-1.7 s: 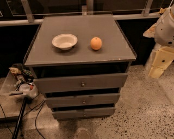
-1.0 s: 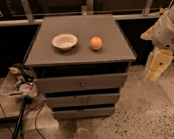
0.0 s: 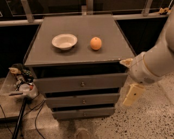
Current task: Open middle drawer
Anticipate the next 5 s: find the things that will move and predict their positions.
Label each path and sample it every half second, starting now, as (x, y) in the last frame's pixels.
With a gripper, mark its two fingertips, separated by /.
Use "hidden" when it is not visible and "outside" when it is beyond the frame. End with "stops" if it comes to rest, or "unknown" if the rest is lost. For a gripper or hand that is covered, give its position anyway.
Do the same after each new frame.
gripper: (120, 62)/(124, 106) (122, 71)/(123, 109) (121, 75)/(119, 111) (117, 78)/(115, 112) (115, 83)/(112, 115) (112, 86)/(110, 118) (110, 89)/(108, 120) (108, 91)/(106, 123) (106, 91)/(103, 123) (105, 92)/(101, 122) (103, 92)/(99, 120)

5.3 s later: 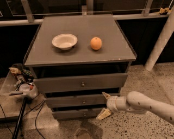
gripper: (103, 92)/(98, 119) (102, 92)/(97, 118) (102, 92)/(96, 117) (101, 91)/(96, 115) (100, 90)/(95, 114) (100, 91)/(96, 114) (100, 91)/(96, 114) (99, 92)/(95, 108) (97, 94)/(95, 101) (96, 95)/(96, 99) (96, 95)/(96, 99)

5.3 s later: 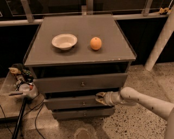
gray wooden drawer: (82, 100) (82, 100) (82, 100) (82, 100) (82, 100) (82, 100) (82, 102) (82, 104) stops
gripper: (96, 95)/(96, 99) (96, 95)/(96, 100) (96, 96)/(96, 100) (96, 95)/(96, 101) (97, 95)/(95, 103) (97, 94)/(95, 106) (97, 97)/(96, 106) (97, 101)/(97, 105) (97, 101)/(97, 105) (97, 101)/(96, 105) (99, 98)/(97, 111)

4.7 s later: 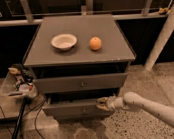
gray wooden drawer: (81, 104) (81, 103) (82, 103) (82, 104) (82, 107) (82, 106) (82, 106) (82, 106) (82, 106) (82, 107) (81, 108)
gripper: (97, 101)/(96, 105) (100, 96)/(97, 113) (99, 97)/(96, 111) (99, 101)/(98, 108) (101, 107)/(100, 112) (101, 106)/(100, 111) (101, 106)/(100, 111) (102, 104)/(100, 113) (105, 97)/(101, 119) (105, 104)/(102, 117) (105, 109)/(104, 116)

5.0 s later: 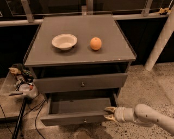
gray wooden drawer: (81, 108) (81, 108) (81, 108) (81, 109) (81, 109) (81, 109) (81, 110) (81, 111) (81, 112) stops
gripper: (105, 109)/(104, 116) (104, 110)/(104, 116) (104, 110)/(104, 116) (104, 111)/(104, 116) (104, 110)/(103, 123) (104, 110)/(103, 118) (105, 113)/(105, 119) (105, 116)/(105, 121) (106, 118)/(106, 124) stops

